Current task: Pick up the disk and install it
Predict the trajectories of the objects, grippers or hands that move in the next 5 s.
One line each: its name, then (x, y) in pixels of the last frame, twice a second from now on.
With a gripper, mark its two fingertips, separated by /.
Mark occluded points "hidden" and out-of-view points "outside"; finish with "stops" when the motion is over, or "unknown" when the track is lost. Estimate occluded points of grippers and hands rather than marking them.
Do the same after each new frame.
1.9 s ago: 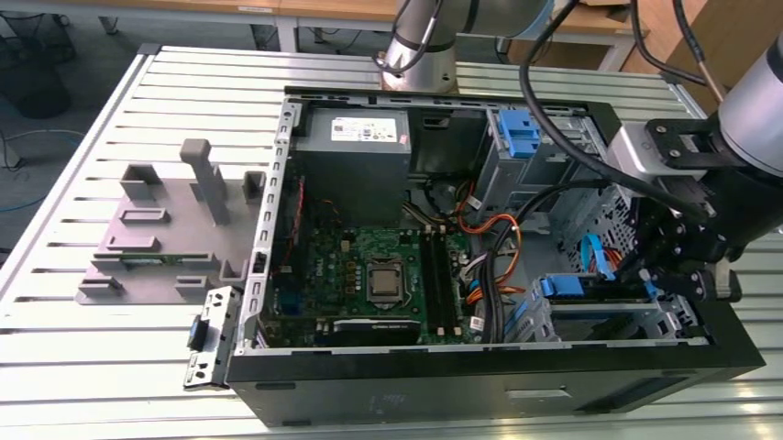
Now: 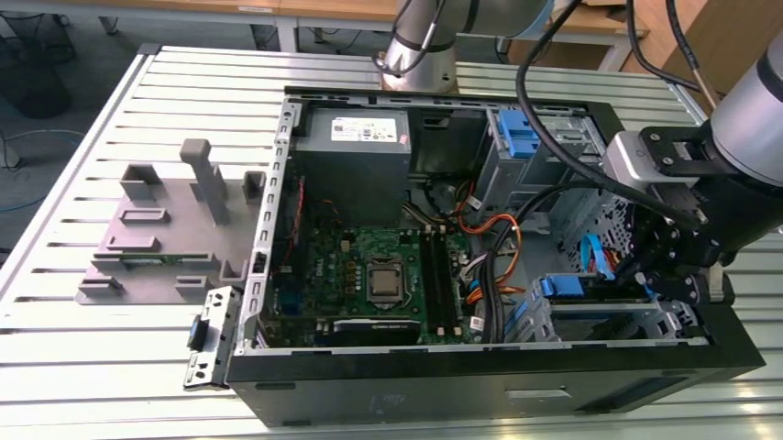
black robot gripper: (612, 276)/(618, 286) (612, 275)/(619, 288) (612, 272)/(621, 291) (614, 266)/(625, 292) (621, 259)/(633, 286) (626, 255)/(638, 281) (629, 252)/(641, 278) (631, 249)/(645, 274) stops

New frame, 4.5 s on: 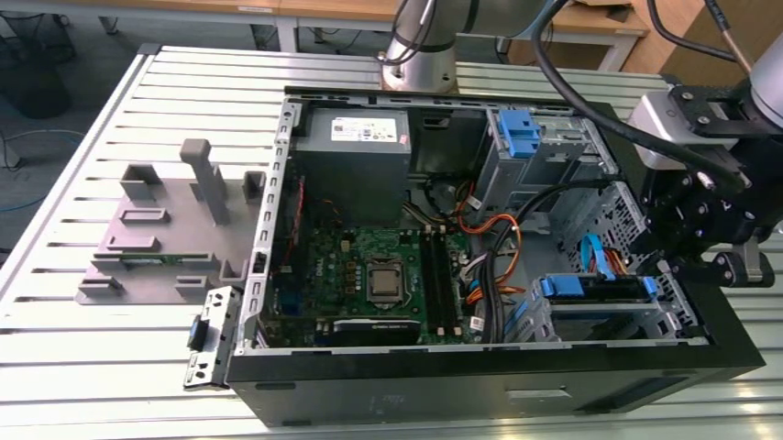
black robot gripper: (633, 248)/(646, 273) (632, 248)/(644, 272) (631, 251)/(641, 269) (630, 255)/(636, 265) (629, 255)/(635, 265) (623, 256)/(629, 265) (618, 257)/(624, 265) (625, 256)/(631, 265) stops

